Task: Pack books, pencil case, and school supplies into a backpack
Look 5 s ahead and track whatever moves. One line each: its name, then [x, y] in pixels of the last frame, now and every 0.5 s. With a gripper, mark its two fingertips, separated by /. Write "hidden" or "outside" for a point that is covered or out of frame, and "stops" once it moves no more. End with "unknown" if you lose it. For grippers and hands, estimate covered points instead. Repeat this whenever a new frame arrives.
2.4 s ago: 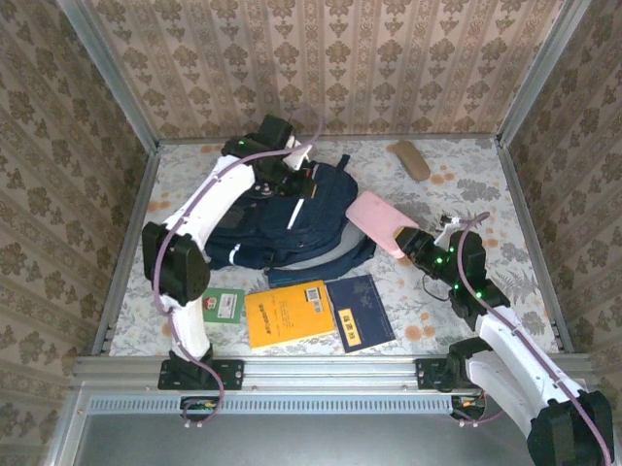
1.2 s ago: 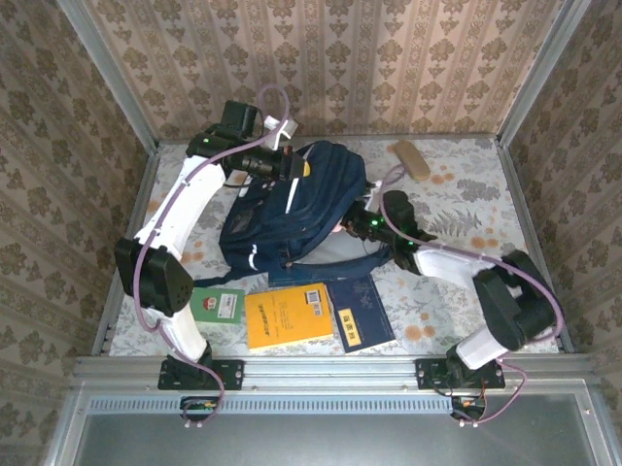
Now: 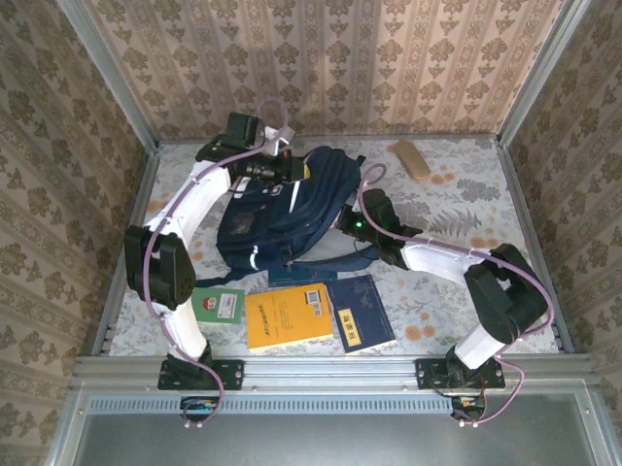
tan glasses case: [412, 160] [412, 160] [412, 160] [412, 160] [412, 160] [412, 160] [413, 162] hidden hidden hidden [409, 269]
left gripper: [310, 172]/[309, 177] [309, 185]/[306, 190] [309, 191]/[306, 196] [310, 193]/[307, 198] [312, 196]/[309, 200] [313, 197]/[310, 201] [314, 198]/[311, 202] [314, 198]/[311, 202] [315, 199]/[312, 203] [319, 203]/[316, 207] [321, 206]/[318, 210]
right gripper: [333, 213]/[334, 228] [361, 197]/[359, 213] [382, 181]/[398, 191] [388, 172]/[421, 177] [389, 166]/[424, 170] [396, 171]/[429, 176] [398, 174]/[428, 179] [390, 192]/[420, 197] [383, 220]/[415, 227] [391, 272]/[425, 282] [386, 281]/[428, 294]

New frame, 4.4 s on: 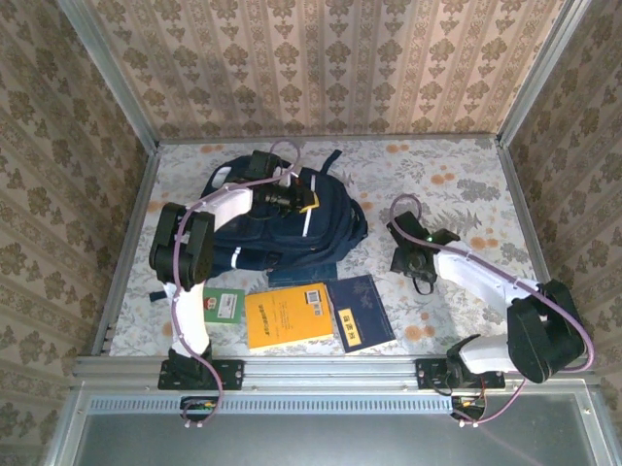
navy backpack: [284, 215] [285, 215] [285, 215] [285, 215] [286, 215] [301, 215] [317, 218] [312, 215] [302, 210] [293, 205] [288, 205]
tan glasses case: hidden [409, 269] [408, 270] [412, 267] [407, 251] [385, 235] [363, 222] hidden hidden hidden hidden
left gripper: [319, 203]/[316, 207] [321, 206]/[318, 210] [321, 206]/[318, 210] [321, 206]/[318, 210] [320, 200]/[318, 204] [325, 179]/[323, 183] [336, 174]/[335, 179] [330, 172]/[329, 177] [321, 171]/[319, 175] [311, 169]/[309, 173] [309, 172]/[307, 177]
right gripper: [392, 271]/[425, 281] [386, 282]/[427, 294] [384, 277]/[433, 290] [394, 265]/[429, 279] [390, 250]/[416, 263] [371, 234]/[394, 246] [353, 225]/[373, 237] [350, 224]/[364, 236] [351, 224]/[358, 238] [351, 224]/[352, 240] [350, 256]/[355, 269]

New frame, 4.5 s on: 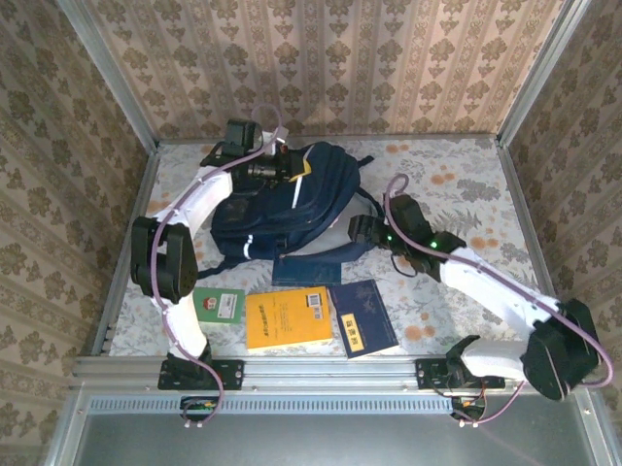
navy backpack: [293, 205] [288, 205] [283, 205] [278, 205] [276, 204] stops
navy book with yellow label: [363, 318] [363, 318] [363, 318] [366, 313] [375, 289] [376, 282] [375, 282] [375, 282] [376, 282] [377, 282] [380, 286]
left gripper: [311, 169]/[309, 173] [309, 172]/[307, 177] [307, 176]/[304, 180] [306, 178]/[300, 185] [310, 179]/[295, 190] [334, 203]/[316, 210] [365, 253]/[347, 255] [363, 261]/[347, 263] [359, 267]/[343, 267] [360, 282]/[345, 282] [361, 294]/[347, 292]
right gripper: [351, 224]/[352, 240] [350, 256]/[355, 269] [349, 287]/[359, 298] [350, 306]/[363, 314] [357, 278]/[371, 283] [364, 268]/[380, 276] [377, 269]/[393, 280] [391, 266]/[407, 278] [390, 248]/[407, 262] [385, 240]/[405, 255] [382, 257]/[403, 271]

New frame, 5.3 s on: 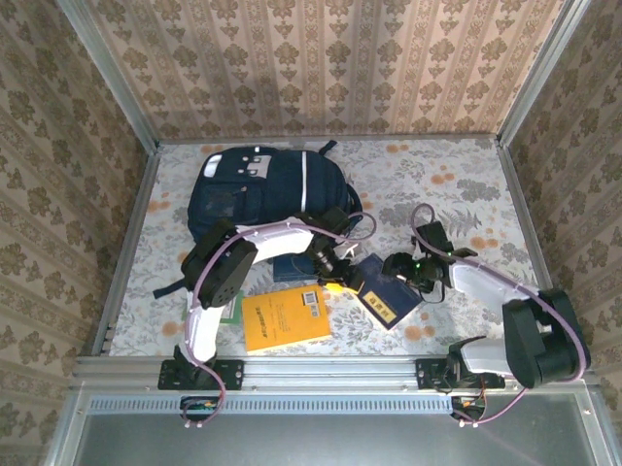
navy book with yellow label: [382, 291] [377, 297] [371, 300] [371, 302] [374, 305] [374, 305] [374, 304] [373, 275] [372, 265] [378, 257] [380, 252]
left gripper: [358, 293]/[346, 291] [363, 285]/[348, 284] [366, 278]/[350, 278] [362, 278]/[349, 279] [361, 279]/[350, 280] [365, 279]/[355, 280] [370, 279]/[363, 280] [370, 252]/[366, 254] [373, 243]/[370, 245] [377, 235]/[373, 238] [368, 233]/[353, 239]
right gripper: [383, 271]/[403, 284] [382, 278]/[404, 293] [381, 284]/[403, 300] [380, 278]/[400, 297] [390, 282]/[406, 299] [395, 291]/[408, 304] [391, 298]/[404, 310] [383, 284]/[403, 301] [381, 267]/[396, 284] [385, 262]/[391, 271] [389, 261]/[393, 267]

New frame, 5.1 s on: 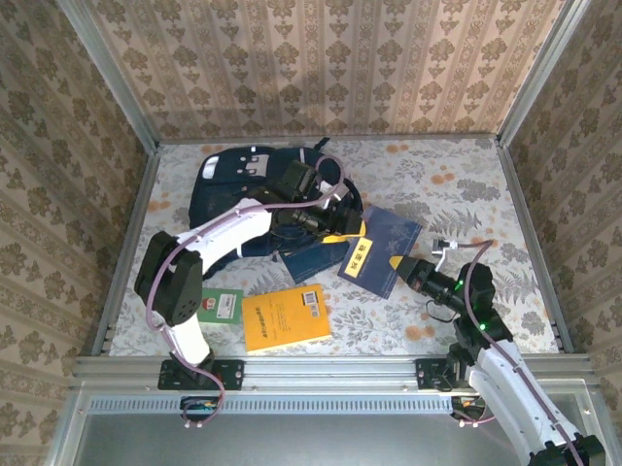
navy backpack: [273, 201] [273, 201] [273, 201] [273, 201] [273, 201] [273, 201] [274, 202] [276, 202] [277, 202] [282, 200] [292, 197]
navy book with yellow label: [380, 251] [374, 243] [368, 237] [365, 241] [364, 247] [374, 245] [392, 246] [400, 246] [402, 245] [403, 245] hidden
left gripper: [365, 233]/[348, 240] [362, 228]/[345, 235] [357, 224]/[343, 231] [354, 226]/[343, 233] [351, 229]/[344, 233] [344, 213]/[337, 218] [322, 186]/[309, 193] [313, 175]/[299, 182] [313, 177]/[306, 182] [312, 172]/[308, 176] [307, 157]/[304, 162]
right gripper: [390, 260]/[394, 266] [385, 253]/[389, 258] [381, 246]/[385, 252] [380, 242]/[383, 248] [379, 239]/[382, 245] [381, 241]/[384, 246] [395, 243]/[398, 250] [403, 245]/[405, 252] [404, 245]/[407, 252] [395, 236]/[398, 244] [368, 215]/[371, 223]

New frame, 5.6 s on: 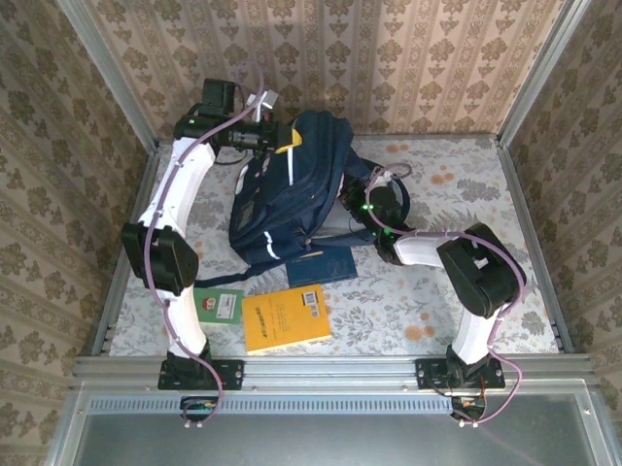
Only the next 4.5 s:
navy backpack: [304, 192] [300, 187] [297, 183] [300, 182] [296, 181] [280, 185] [270, 190] [271, 197] stops
left gripper: [301, 140]/[299, 145] [299, 134]/[297, 139] [294, 129]/[292, 133] [282, 122]/[280, 127] [278, 119]/[276, 124] [277, 132]/[273, 136] [279, 161]/[269, 168] [286, 217]/[264, 228] [271, 289]/[244, 305] [275, 308]/[248, 323]
right gripper: [336, 189]/[339, 197] [319, 188]/[321, 195] [306, 182]/[308, 189] [324, 184]/[322, 202] [333, 182]/[328, 200] [343, 206]/[340, 222] [343, 236]/[344, 250] [329, 274]/[335, 286] [312, 291]/[319, 303] [317, 300]/[329, 308]

